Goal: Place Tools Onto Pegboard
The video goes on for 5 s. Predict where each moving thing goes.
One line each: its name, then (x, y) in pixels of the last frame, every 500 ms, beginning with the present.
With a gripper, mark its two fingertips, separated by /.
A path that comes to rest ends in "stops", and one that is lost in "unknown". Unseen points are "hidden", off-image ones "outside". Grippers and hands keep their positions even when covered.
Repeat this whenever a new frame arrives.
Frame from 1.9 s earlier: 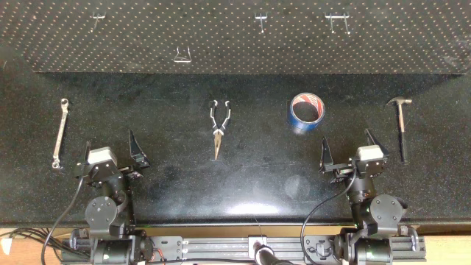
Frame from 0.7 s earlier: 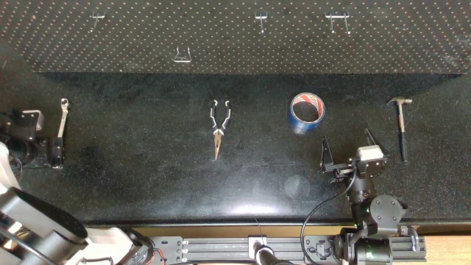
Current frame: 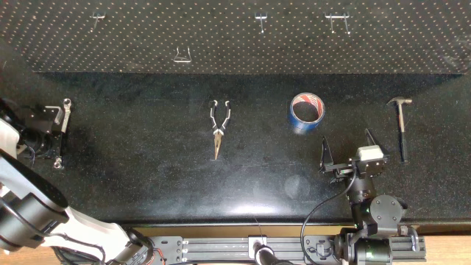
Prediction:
silver wrench: (63, 133) (107, 92) (101, 73) (101, 66) (109, 47) (111, 43) stops
needle-nose pliers: (219, 128) (219, 128) (219, 128) (219, 128) (219, 128) (219, 128) (219, 128) (219, 128) (215, 118) (206, 94) (167, 35)
left gripper: (60, 138)/(65, 138) (106, 101)/(113, 100) (102, 85)/(109, 84) (102, 79)/(109, 78) (93, 69)/(120, 68) (176, 104)/(206, 103) (203, 116)/(231, 116) (208, 118)/(233, 118) (206, 107)/(226, 107) (195, 82)/(216, 82) (154, 18)/(176, 13)

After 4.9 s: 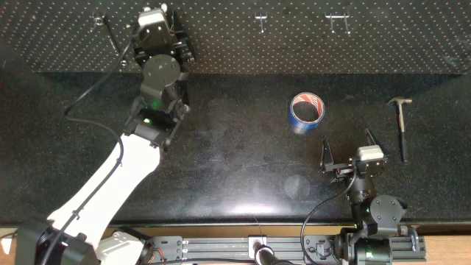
needle-nose pliers: (165, 35) (174, 36) (181, 49) (184, 54) stops
blue tape roll: (306, 113) (306, 113) (306, 113) (306, 113) (306, 113) (306, 113) (305, 112) (298, 98) (285, 70) (271, 42) (261, 28)
left gripper: (152, 18)/(174, 13) (163, 18)/(183, 13) (137, 51)/(172, 49) (121, 85)/(161, 82) (113, 118)/(151, 112) (107, 138)/(144, 130) stops
right gripper: (324, 135)/(366, 128) (324, 135)/(366, 128) (324, 135)/(366, 128) (320, 129)/(361, 121) (313, 119)/(352, 109) (296, 113)/(327, 105) (286, 112)/(302, 108) (283, 99)/(291, 98) (270, 72)/(277, 71) (257, 44)/(264, 43) (247, 29)/(253, 30)

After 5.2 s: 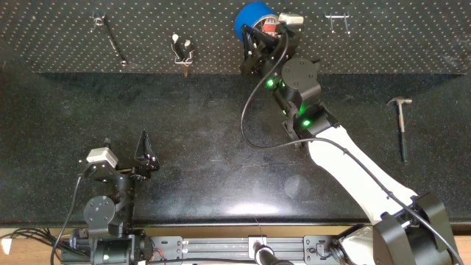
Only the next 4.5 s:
claw hammer: (401, 127) (401, 127) (401, 127) (401, 127) (401, 127) (391, 107) (368, 73) (342, 42) (336, 39) (335, 38)
right gripper: (243, 25)/(249, 26) (238, 34)/(252, 33) (381, 124)/(412, 119) (391, 129)/(412, 127) (397, 132)/(407, 131) (387, 116)/(393, 116) (361, 89)/(368, 88) (331, 74)/(342, 72) (315, 133)/(347, 121) (322, 139)/(365, 128)

